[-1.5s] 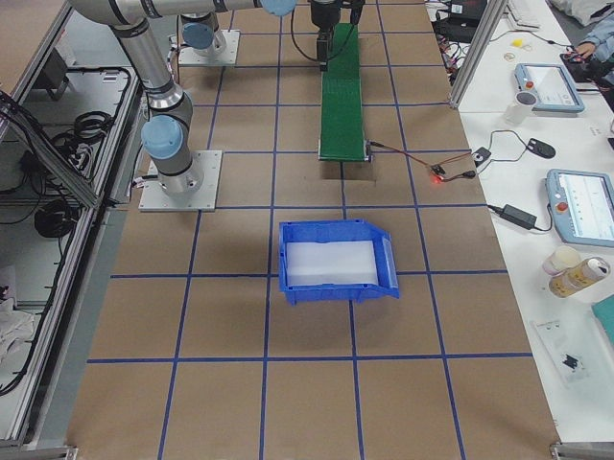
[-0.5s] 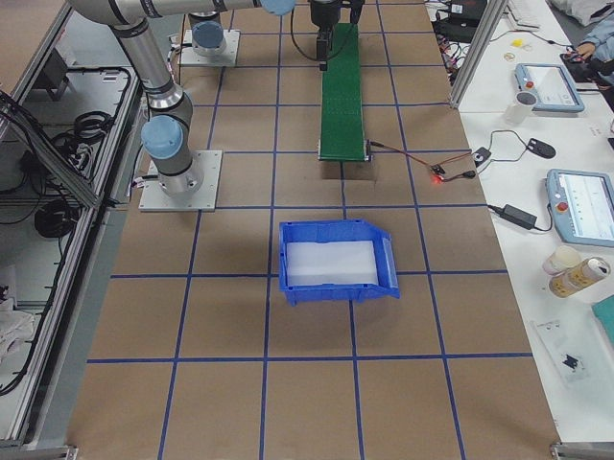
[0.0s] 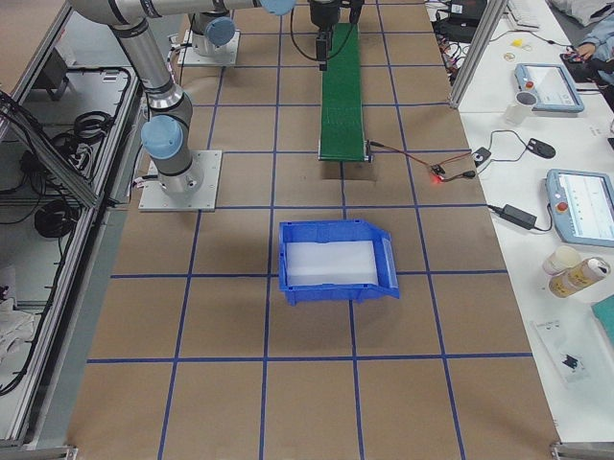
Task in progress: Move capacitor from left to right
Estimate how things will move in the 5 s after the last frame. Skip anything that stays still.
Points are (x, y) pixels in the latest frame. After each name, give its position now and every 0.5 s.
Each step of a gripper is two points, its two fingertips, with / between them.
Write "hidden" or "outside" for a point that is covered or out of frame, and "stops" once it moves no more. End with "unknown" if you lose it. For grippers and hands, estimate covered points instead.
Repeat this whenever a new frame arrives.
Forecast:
robot's left gripper: outside outside outside outside outside/(316, 1) outside/(313, 6) outside/(311, 5) outside/(309, 1) outside outside/(340, 2) (342, 12)/(343, 16)

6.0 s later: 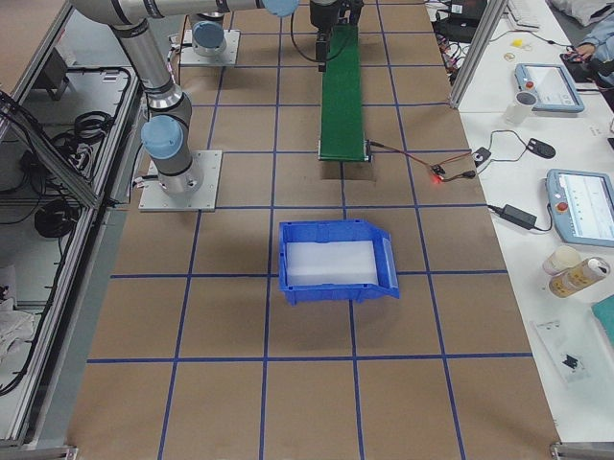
robot's left gripper: (337, 23)/(337, 26) (337, 25)/(337, 30) (340, 16)/(341, 26) outside/(337, 5) outside outside outside/(326, 4) stops
robot's right gripper: (327, 54)/(323, 72) (328, 56)/(324, 74) (341, 71)/(337, 89) (338, 99)/(335, 116) (342, 112)/(341, 128) (343, 114)/(343, 132) stops

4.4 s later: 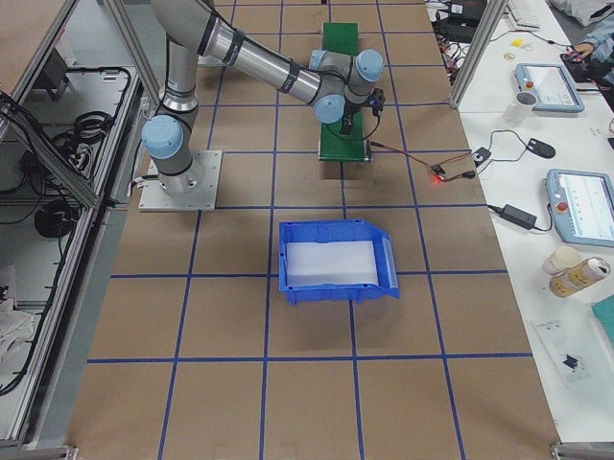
small dark cylindrical capacitor: hidden hidden (345, 134) (345, 134) (345, 134) (345, 134) (345, 134) (352, 140) (360, 146) (367, 151) (361, 218)
robot's right gripper: (343, 111)/(342, 133) (343, 113)/(342, 134) (343, 113)/(342, 135) (343, 114)/(342, 135) (342, 113)/(342, 134) (342, 113)/(341, 134) (342, 114)/(341, 135) (341, 126)/(341, 137) (354, 130)/(354, 137) (368, 150)/(370, 157) (360, 220)/(364, 229)

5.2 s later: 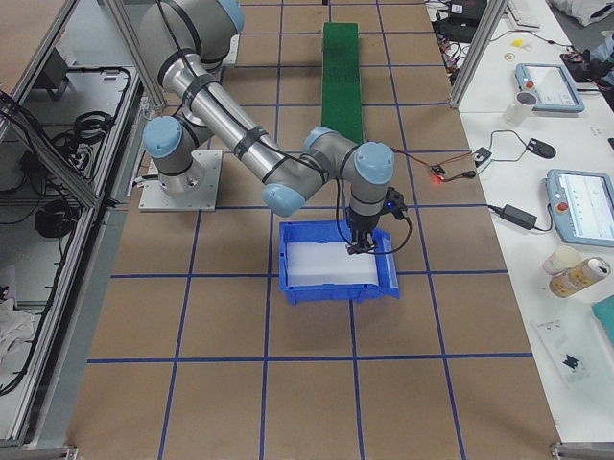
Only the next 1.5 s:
small dark cylindrical capacitor: (358, 249) (358, 254) (359, 260) (360, 264)
robot's right gripper: (356, 244)/(360, 254) (350, 248)/(358, 263) (346, 206)/(359, 231) (338, 114)/(346, 135)

